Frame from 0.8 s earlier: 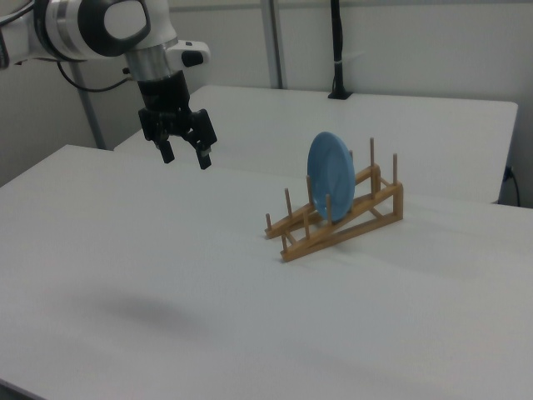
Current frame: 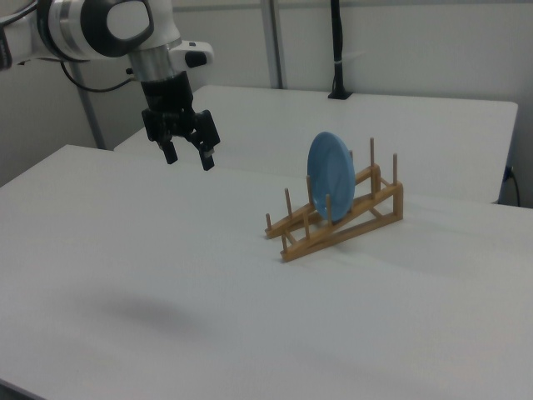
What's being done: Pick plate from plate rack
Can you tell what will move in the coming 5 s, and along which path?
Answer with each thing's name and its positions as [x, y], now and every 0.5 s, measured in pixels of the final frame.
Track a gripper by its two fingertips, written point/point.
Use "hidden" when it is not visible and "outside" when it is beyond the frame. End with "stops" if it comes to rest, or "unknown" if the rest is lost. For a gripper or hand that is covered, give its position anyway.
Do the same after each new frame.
blue plate: [331, 177] [331, 177] [331, 177] [331, 177] [331, 177] [331, 177] [331, 177] [331, 165] [331, 153] [312, 151] [292, 150]
black robot gripper: [172, 162]/[208, 168] [198, 159]/[235, 165] [230, 157]/[266, 163] [277, 157]/[313, 161] [323, 158]/[358, 159] [333, 163]/[357, 165] [344, 168]/[356, 170] [348, 161]/[357, 163] [352, 154]/[357, 155] [333, 154]/[338, 155] [312, 155]/[317, 156]

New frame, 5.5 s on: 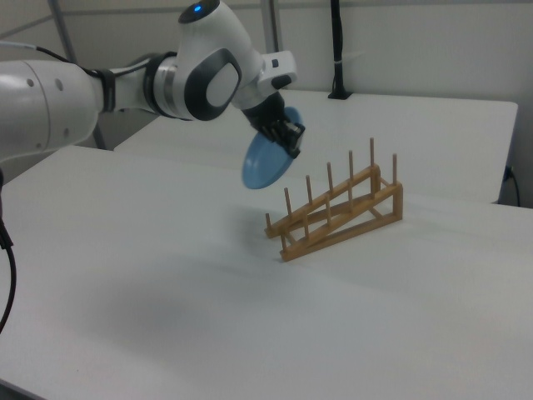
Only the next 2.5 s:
blue plate: [272, 148] [199, 202] [161, 248] [155, 286] [164, 293] [174, 299]
black robot gripper: [292, 156]/[297, 156] [234, 201]/[239, 202] [205, 241]/[211, 242] [202, 277]/[208, 277] [205, 268]/[222, 267] [209, 256]/[237, 254]

